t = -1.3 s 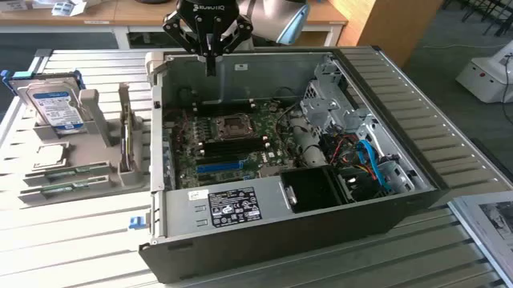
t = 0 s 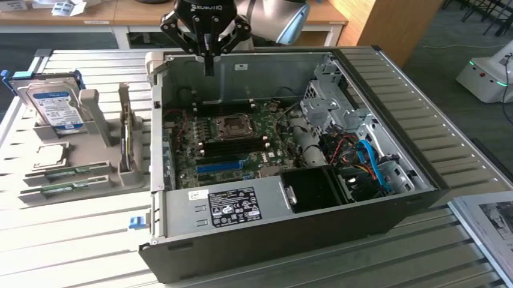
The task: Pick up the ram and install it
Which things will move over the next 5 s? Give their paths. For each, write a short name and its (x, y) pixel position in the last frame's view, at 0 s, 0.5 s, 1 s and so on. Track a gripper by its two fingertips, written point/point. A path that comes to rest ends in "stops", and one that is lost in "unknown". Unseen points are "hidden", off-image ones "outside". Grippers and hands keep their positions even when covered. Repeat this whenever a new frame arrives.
black Robotiq gripper: (207, 75)/(212, 75) (204, 75)/(209, 75) (201, 75)/(206, 75) (198, 75)/(203, 75) (194, 75)/(199, 75) (191, 76)/(196, 76) (187, 76)/(192, 76) (184, 76)/(188, 76) (180, 76)/(184, 76) (176, 77)/(180, 76) (171, 77)/(176, 76)

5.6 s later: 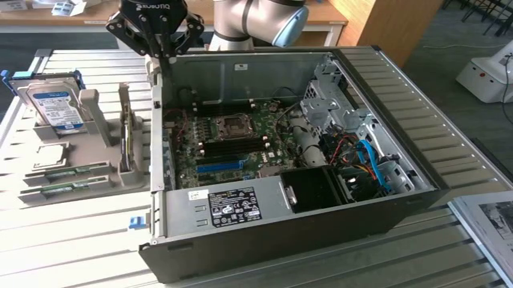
black Robotiq gripper: (164, 77)/(169, 77) (159, 77)/(165, 77) (155, 77)/(160, 77) (149, 78)/(155, 78) (145, 78)/(151, 78) (141, 78)/(147, 78) (138, 78)/(143, 78) (134, 79)/(140, 78) (130, 79)/(136, 78) (126, 79)/(132, 78) (121, 79)/(127, 78)

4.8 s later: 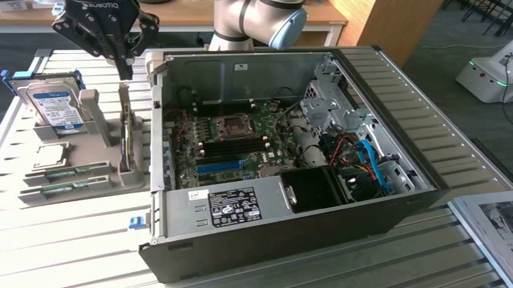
black Robotiq gripper: (123, 79)/(129, 78) (118, 79)/(124, 79) (113, 80)/(119, 79) (107, 80)/(114, 79) (102, 80)/(108, 80) (97, 80)/(103, 80) (91, 80)/(98, 80) (86, 81)/(93, 80) (81, 81)/(88, 81) (76, 81)/(83, 81) (70, 82)/(77, 81)

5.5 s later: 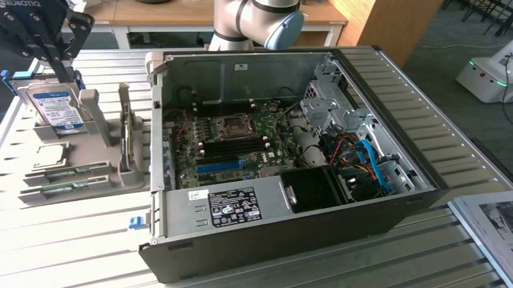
black Robotiq gripper: (63, 82)/(71, 82) (57, 82)/(64, 82) (51, 83)/(58, 82) (46, 83)/(53, 82) (39, 83)/(46, 83) (33, 83)/(40, 83) (26, 84)/(34, 83) (20, 84)/(28, 84) (16, 85)/(24, 84) stops

